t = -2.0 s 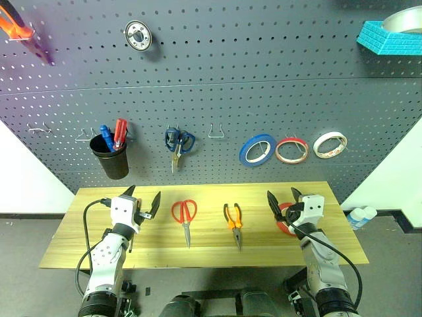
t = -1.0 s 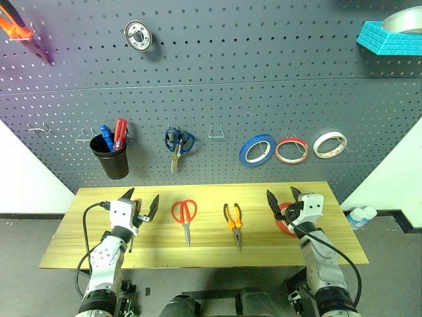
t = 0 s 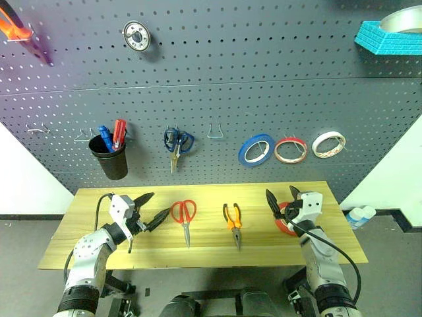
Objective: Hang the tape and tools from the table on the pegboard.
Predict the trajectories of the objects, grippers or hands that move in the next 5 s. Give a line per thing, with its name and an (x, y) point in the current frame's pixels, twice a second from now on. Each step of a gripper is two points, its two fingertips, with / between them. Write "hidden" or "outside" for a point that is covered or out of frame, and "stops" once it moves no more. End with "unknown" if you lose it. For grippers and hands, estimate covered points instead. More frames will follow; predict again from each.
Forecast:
wide red tape roll: (291, 219) (291, 219) (291, 219) (290, 217) (290, 216) (290, 215) (290, 215) (289, 215) (293, 211) (301, 201) (307, 189)
left gripper: (154, 193)/(171, 208) (174, 205)/(187, 225) (181, 202)/(194, 223) (184, 197)/(198, 219) (183, 199)/(196, 221) (180, 205)/(193, 229) (180, 211)/(192, 239) (182, 213)/(191, 242) (180, 209)/(189, 238) (177, 203)/(187, 231) (171, 201)/(184, 228)
right gripper: (266, 189)/(290, 186) (268, 189)/(291, 186) (272, 193)/(295, 188) (268, 211)/(290, 201) (275, 224)/(292, 209) (277, 230)/(290, 214) (277, 229)/(287, 217) (279, 227)/(285, 220) (282, 221)/(287, 216) (287, 208)/(294, 206) (291, 195)/(300, 193)

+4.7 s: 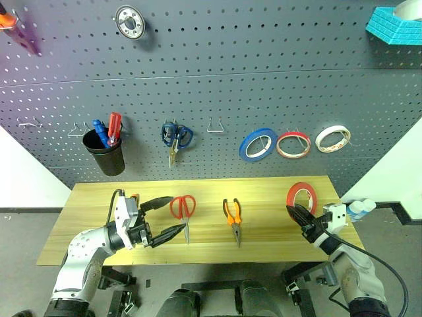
wide red tape roll: (301, 200) (310, 181) (316, 164) (309, 159) (301, 154) (295, 151) (293, 149) (294, 149) (297, 148) (301, 147) (304, 145)
left gripper: (173, 197)/(187, 225) (169, 203)/(182, 230) (166, 210)/(177, 236) (165, 198)/(177, 225) (164, 187)/(178, 213) (169, 178)/(184, 204) (172, 171)/(189, 196) (165, 169)/(184, 191) (154, 175)/(176, 194) (148, 181)/(170, 199) (146, 184)/(169, 204)
right gripper: (286, 206)/(295, 204) (294, 187)/(303, 185) (299, 169)/(309, 168) (290, 165)/(300, 163) (282, 162)/(292, 159) (269, 179)/(284, 172) (257, 198)/(275, 189) (243, 206)/(262, 196) (234, 206)/(251, 195) (226, 211)/(241, 202) (226, 215)/(238, 207)

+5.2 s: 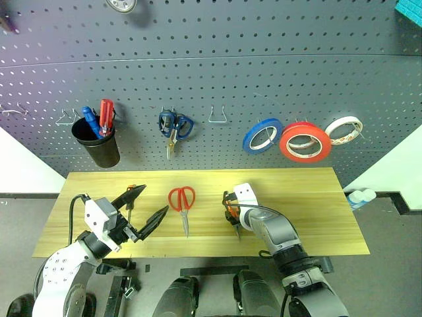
orange and black pliers: (234, 213) (233, 212) (236, 208) (232, 192) (226, 163) (222, 132) (218, 100) (215, 80) (212, 77) (210, 73) (213, 93)
left gripper: (146, 185)/(169, 205) (146, 188)/(169, 209) (145, 190)/(168, 212) (146, 185)/(167, 206) (145, 173)/(167, 193) (144, 167)/(167, 186) (143, 163)/(168, 182) (143, 161)/(169, 181) (143, 163)/(169, 184) (142, 166)/(169, 187) (142, 168)/(169, 189)
right gripper: (227, 215)/(237, 209) (230, 216)/(237, 211) (235, 212)/(241, 208) (225, 197)/(237, 190) (219, 170)/(234, 162) (214, 139)/(231, 133) (209, 108)/(227, 103) (204, 88)/(224, 84) (201, 83)/(222, 79) (197, 78)/(219, 75) (202, 98)/(222, 93)

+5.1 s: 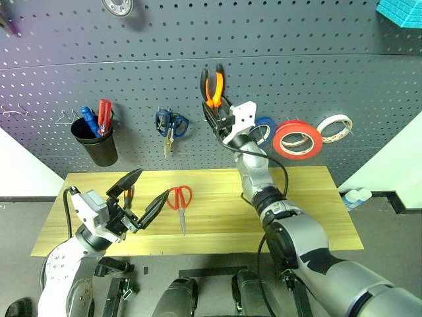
wide red tape roll: (297, 141) (297, 141) (298, 141) (299, 140) (301, 140) (302, 139) (302, 138) (305, 135) (308, 133) stops
orange and black pliers: (213, 97) (213, 108) (213, 107) (214, 105) (214, 103) (214, 102) (214, 100) (215, 96) (216, 92) stops
red-handled scissors: (180, 205) (180, 205) (180, 204) (180, 203) (181, 203) (181, 202) (181, 202) (180, 199) stops
black and orange screwdriver: (127, 208) (127, 208) (127, 208) (127, 207) (127, 206) (127, 205) (126, 204) (125, 202) stops
left gripper: (142, 168)/(169, 190) (141, 169)/(167, 190) (142, 170)/(168, 190) (144, 169)/(169, 190) (146, 171)/(172, 190) (157, 186)/(182, 196) (167, 201)/(192, 202) (167, 210)/(191, 211) (170, 205)/(194, 206) (169, 201)/(193, 203) (175, 205)/(181, 205)
right gripper: (202, 102)/(222, 96) (202, 114)/(222, 106) (197, 112)/(225, 100) (197, 100)/(228, 85) (204, 111)/(234, 94) (215, 144)/(236, 123) (225, 177)/(238, 151) (228, 180)/(241, 155) (231, 180)/(243, 157) (231, 175)/(245, 152) (231, 168)/(245, 145)

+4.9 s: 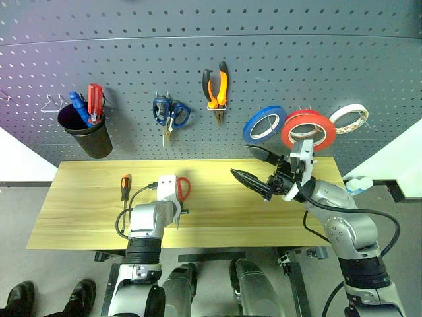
red-handled scissors: (178, 197) (178, 197) (180, 192) (179, 187) (175, 178) (168, 170) (167, 156) (154, 143) (162, 125) stops
left gripper: (175, 205)/(181, 205) (175, 205)/(181, 205) (175, 200)/(182, 201) (173, 194)/(180, 196) (167, 185)/(175, 188) (159, 176)/(168, 181) (156, 163)/(167, 171) (143, 151)/(155, 158) (152, 135)/(164, 142) (157, 131)/(167, 139) (148, 141)/(171, 151)
right gripper: (231, 169)/(245, 146) (230, 163)/(245, 141) (233, 165)/(247, 143) (238, 169)/(251, 147) (249, 180)/(258, 157) (264, 187)/(266, 160) (273, 178)/(271, 153) (278, 177)/(274, 152) (276, 177)/(272, 153) (274, 179)/(270, 155) (268, 184)/(267, 157)

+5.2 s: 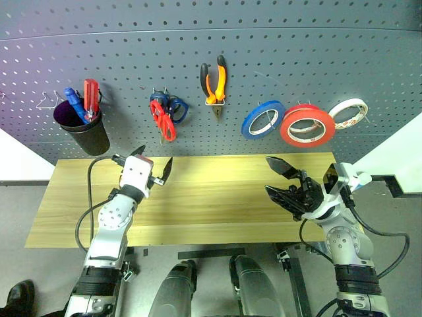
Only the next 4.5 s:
wide red tape roll: (307, 128) (309, 128) (308, 128) (307, 127) (311, 124) (317, 118) (318, 117) (321, 118) stops
orange and black pliers: (214, 87) (216, 87) (215, 87) (214, 87) (215, 81) (216, 72) (216, 69) (219, 69) stops
red-handled scissors: (163, 123) (167, 122) (166, 121) (166, 120) (163, 116) (161, 110) (160, 108) (161, 108) stops
black and orange screwdriver: (123, 197) (125, 197) (123, 197) (123, 197) (121, 195) (119, 191) (119, 190) (118, 188) (122, 183) (122, 163)
left gripper: (145, 145)/(173, 157) (128, 188)/(158, 194) (115, 189)/(145, 193) (107, 187)/(136, 188) (103, 190)/(130, 192) (106, 188)/(129, 189) (114, 185)/(123, 185) (114, 181)/(122, 182) (120, 175)/(128, 177) (119, 156)/(129, 159)
right gripper: (265, 186)/(266, 157) (243, 193)/(247, 162) (243, 202)/(248, 170) (245, 215)/(248, 180) (248, 223)/(252, 187) (250, 228)/(255, 193) (251, 224)/(257, 189) (253, 216)/(258, 181) (256, 206)/(260, 172) (262, 193)/(264, 160)

